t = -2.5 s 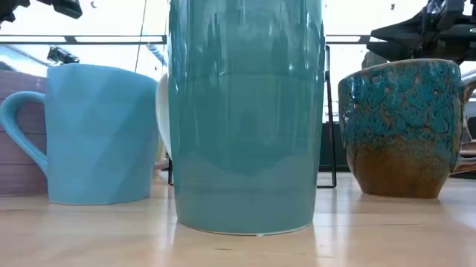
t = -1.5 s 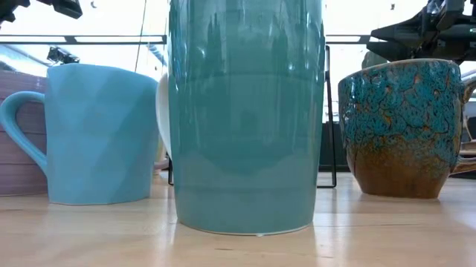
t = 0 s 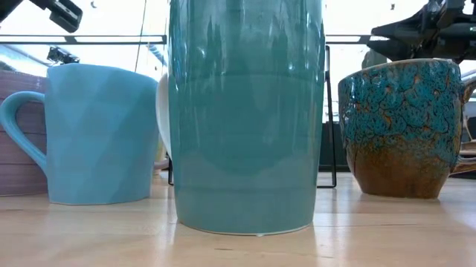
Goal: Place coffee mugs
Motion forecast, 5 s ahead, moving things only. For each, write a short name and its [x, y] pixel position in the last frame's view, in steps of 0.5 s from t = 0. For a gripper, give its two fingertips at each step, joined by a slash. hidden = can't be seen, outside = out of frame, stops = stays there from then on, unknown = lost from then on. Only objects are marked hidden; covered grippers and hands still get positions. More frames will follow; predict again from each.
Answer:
pale yellow mug: [150, 154] [150, 154] [150, 154] [150, 154] [150, 154] [150, 154] [150, 154] [150, 154] [150, 154] [150, 154] [154, 143]
robot's left gripper: outside [128, 10]/outside [150, 54]/[153, 44] [161, 61]/[165, 53] [173, 85]/[178, 82] [160, 94]/[163, 91] [160, 97]/[160, 95] [159, 107]/[158, 105] [154, 117]/[153, 115] [152, 126]/[151, 125] [150, 126]/[150, 125]
robot's right gripper: [373, 31]/[368, 43] [373, 26]/[369, 40] [364, 32]/[361, 45] [351, 46]/[350, 55] [351, 36]/[348, 43] [351, 39]/[348, 44] [351, 36]/[348, 41] stops

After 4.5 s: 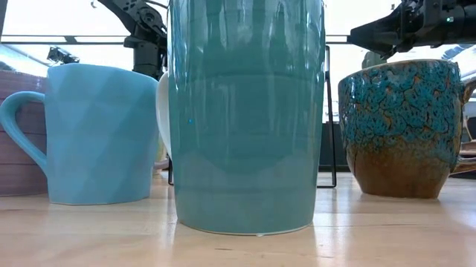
pale yellow mug: [150, 154] [154, 143] [156, 133] hidden hidden hidden hidden hidden hidden hidden hidden
robot's left gripper: [152, 126]/[151, 125] [150, 126]/[150, 125] [161, 99]/[160, 99] [203, 55]/[203, 55] [257, 42]/[257, 43] [263, 57]/[263, 57] [264, 61]/[264, 60] [251, 70]/[251, 70] [255, 76]/[255, 75] [266, 72]/[266, 71] [275, 68]/[274, 69]

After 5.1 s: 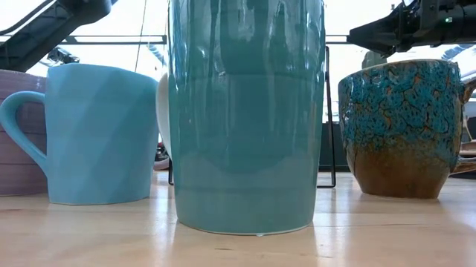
robot's left gripper: [275, 72]/[274, 73] [283, 78]/[282, 80] [280, 79]/[279, 82] [280, 78]/[281, 81] [282, 71]/[283, 76] [274, 50]/[277, 52] [262, 62]/[263, 61] [227, 63]/[227, 61] [193, 83]/[193, 82] [181, 81]/[182, 80] [176, 78]/[178, 76]

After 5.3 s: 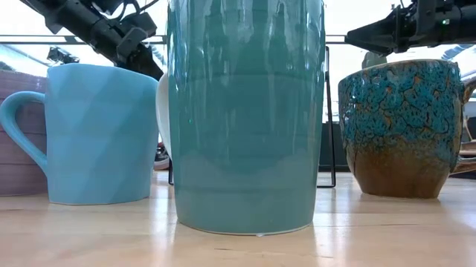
robot's left gripper: [174, 76]/[177, 74] [174, 78]/[176, 76] [174, 78]/[176, 76] [174, 78]/[176, 76] [173, 79]/[176, 76] [170, 81]/[173, 78] [159, 83]/[161, 80] [144, 102]/[144, 99] [140, 120]/[139, 118] [136, 122]/[135, 122] [151, 87]/[150, 87]

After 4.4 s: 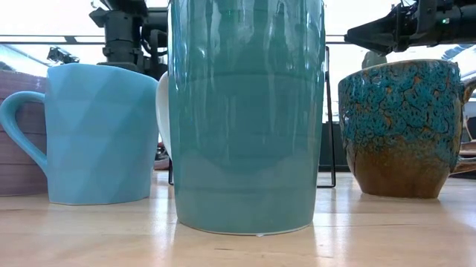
robot's left gripper: [137, 122]/[136, 122] [143, 100]/[142, 100] [205, 50]/[205, 50] [257, 38]/[257, 37] [270, 57]/[271, 56] [267, 65]/[268, 64] [271, 65]/[272, 62] [276, 62]/[278, 60] [282, 58]/[284, 57] [283, 64]/[286, 63] [283, 67]/[286, 67]

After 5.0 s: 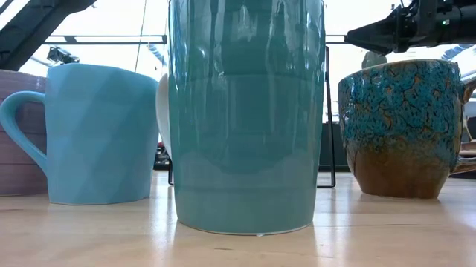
robot's left gripper: [283, 67]/[286, 67] [284, 65]/[287, 66] [283, 63]/[285, 66] [285, 42]/[288, 45] [226, 44]/[225, 36] [210, 14]/[208, 5] [172, 18]/[167, 14] [96, 43]/[88, 32] [86, 61]/[71, 52] [87, 75]/[67, 72] [80, 96]/[60, 96]

